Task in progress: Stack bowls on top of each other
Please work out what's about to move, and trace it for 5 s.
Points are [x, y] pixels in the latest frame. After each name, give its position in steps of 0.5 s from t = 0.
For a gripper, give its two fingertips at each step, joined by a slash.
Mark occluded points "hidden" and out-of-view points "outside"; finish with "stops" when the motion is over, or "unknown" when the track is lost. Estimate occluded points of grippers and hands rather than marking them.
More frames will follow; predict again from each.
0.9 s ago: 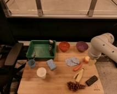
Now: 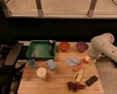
robot's right gripper: [90, 66]/[87, 55] [90, 66]/[87, 55] [90, 66]/[87, 55] [90, 66]/[87, 55] [79, 61]/[76, 51] [68, 59]/[64, 49] [68, 59]/[65, 49] [68, 59]/[66, 50] [67, 57]/[65, 49] [67, 55]/[65, 47] [66, 54]/[64, 49]

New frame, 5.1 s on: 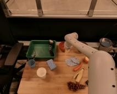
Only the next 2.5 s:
red bowl: [64, 46] [64, 47] [69, 45] [75, 40] [78, 41] [81, 42]
robot's right gripper: [66, 54]/[64, 49] [65, 52]/[65, 51] [70, 50]/[70, 49] [75, 45]/[75, 45] [79, 45]/[79, 43] [80, 50]/[81, 42]

